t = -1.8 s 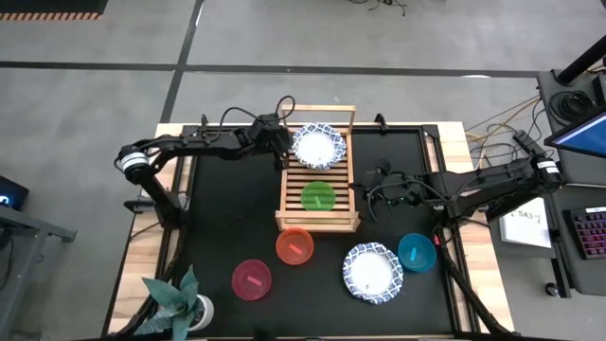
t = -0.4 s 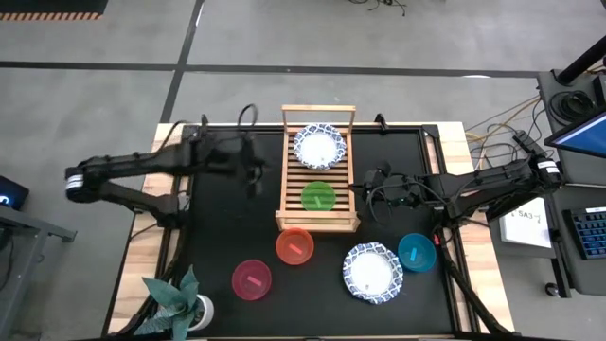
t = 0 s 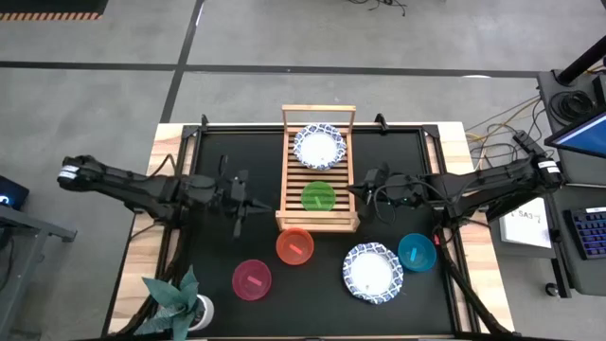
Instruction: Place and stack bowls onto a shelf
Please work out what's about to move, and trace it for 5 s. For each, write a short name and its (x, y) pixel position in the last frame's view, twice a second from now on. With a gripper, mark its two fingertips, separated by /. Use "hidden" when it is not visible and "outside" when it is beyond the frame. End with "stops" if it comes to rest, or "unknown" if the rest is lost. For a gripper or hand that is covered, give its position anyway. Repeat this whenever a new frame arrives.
blue plastic bowl: (417, 253) (417, 253) (417, 253) (417, 253) (417, 253) (417, 253) (418, 246) (407, 211) (384, 170) (347, 164) (326, 181)
right gripper: (346, 188)/(346, 189) (349, 195)/(349, 197) (358, 211)/(359, 215) (373, 239)/(381, 246) (393, 246)/(405, 251) (395, 246)/(405, 250) (400, 242)/(406, 245) (395, 214)/(399, 216) (377, 178)/(382, 180) (339, 174)/(344, 177) (316, 189)/(321, 193)

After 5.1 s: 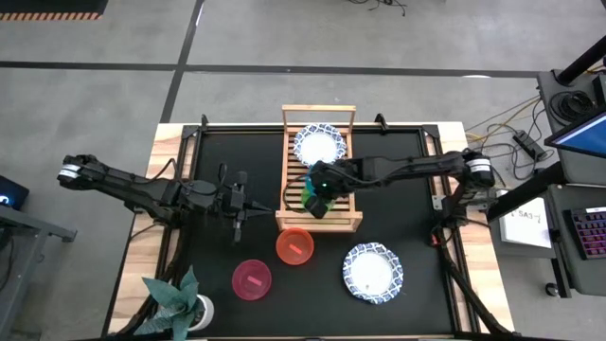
blue plastic bowl: (322, 185) (319, 191) (316, 197) stops
left gripper: (274, 209)/(274, 211) (274, 209)/(274, 211) (274, 209)/(274, 211) (274, 209)/(274, 211) (274, 211)/(274, 213) (275, 220)/(275, 223) (280, 221)/(280, 223) stops
right gripper: (312, 192)/(316, 196) (310, 197)/(315, 201) (308, 203)/(313, 207) (313, 206)/(323, 212) (336, 209)/(340, 217) (354, 226)/(362, 234) (383, 244)/(392, 251) (388, 251)/(395, 257) (387, 257)/(391, 260) (390, 259)/(393, 262) (377, 252)/(380, 255)

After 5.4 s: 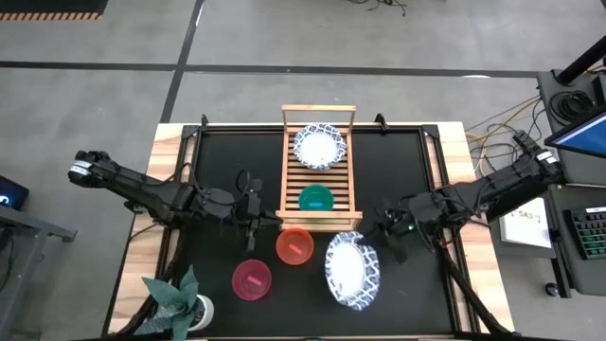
blue-and-white patterned bowl: (352, 271) (329, 208) (322, 152) (320, 143) stops
left gripper: (283, 220)/(283, 223) (283, 220)/(283, 223) (280, 221)/(280, 224) (279, 221)/(279, 224) (279, 221)/(279, 224) (279, 221)/(279, 224) (279, 221)/(279, 224) (275, 230)/(271, 234) (278, 264)/(267, 276) (290, 260)/(278, 274) (295, 255)/(284, 269)
right gripper: (359, 241)/(361, 243) (347, 185)/(348, 188) (337, 137)/(340, 141) (332, 129)/(335, 133) (331, 127)/(337, 132) (332, 126)/(340, 133) (336, 145)/(342, 156) (347, 201)/(352, 210) (359, 212)/(361, 222) stops

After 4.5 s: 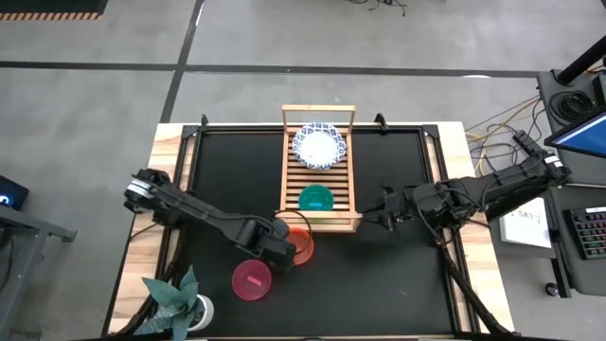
orange plastic bowl: (294, 246) (294, 246) (297, 246) (305, 245) (305, 245) (314, 249) (314, 249) (314, 249) (305, 250) (298, 250) (295, 250)
left gripper: (290, 260)/(278, 274) (295, 255)/(284, 269) (295, 254)/(285, 267) (291, 256)/(283, 268) (299, 254)/(291, 270) (300, 257)/(294, 270) (309, 251)/(301, 266) (309, 251)/(301, 267) (305, 262)/(295, 276) (302, 262)/(294, 277) (296, 262)/(287, 278)

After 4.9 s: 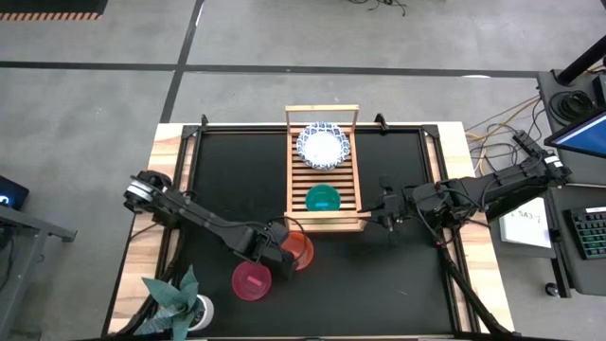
orange plastic bowl: (294, 250) (295, 251) (293, 260) (302, 256) (308, 197) (314, 184) (318, 190) (321, 195) stops
left gripper: (296, 262)/(288, 278) (295, 261)/(286, 276) (292, 265)/(285, 274) (289, 259)/(284, 264) (297, 204)/(292, 209) (308, 190)/(301, 195) (313, 193)/(308, 198) (318, 196)/(307, 201) (315, 202)/(301, 208) (286, 201)/(273, 206) (259, 252)/(246, 255)

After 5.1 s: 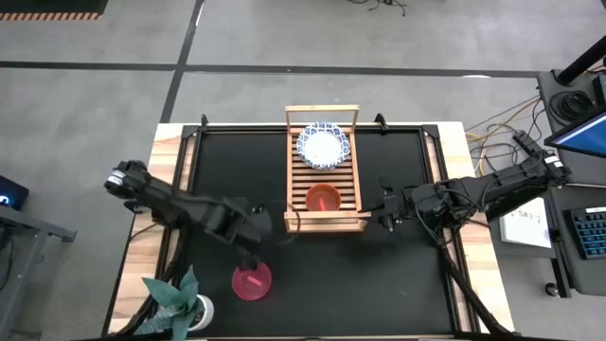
pink plastic bowl: (252, 279) (252, 279) (252, 279) (247, 278) (271, 210) (291, 156) (312, 175) (318, 184) (322, 195) stops
left gripper: (255, 266)/(241, 268) (255, 289)/(239, 284) (253, 288)/(239, 283) (246, 287)/(239, 285) (255, 218)/(251, 222) (282, 169)/(276, 173) (305, 181)/(299, 186) (312, 191)/(306, 195) (318, 194)/(305, 198) (308, 207)/(294, 211) (288, 214)/(283, 216)
right gripper: (358, 212)/(360, 220) (358, 212)/(360, 220) (358, 212)/(360, 220) (358, 212)/(360, 220) (358, 212)/(360, 220) (358, 212)/(360, 220) (358, 212)/(360, 220) (358, 212)/(360, 220) (358, 212)/(360, 220) (359, 212)/(361, 220) (370, 209)/(373, 217)

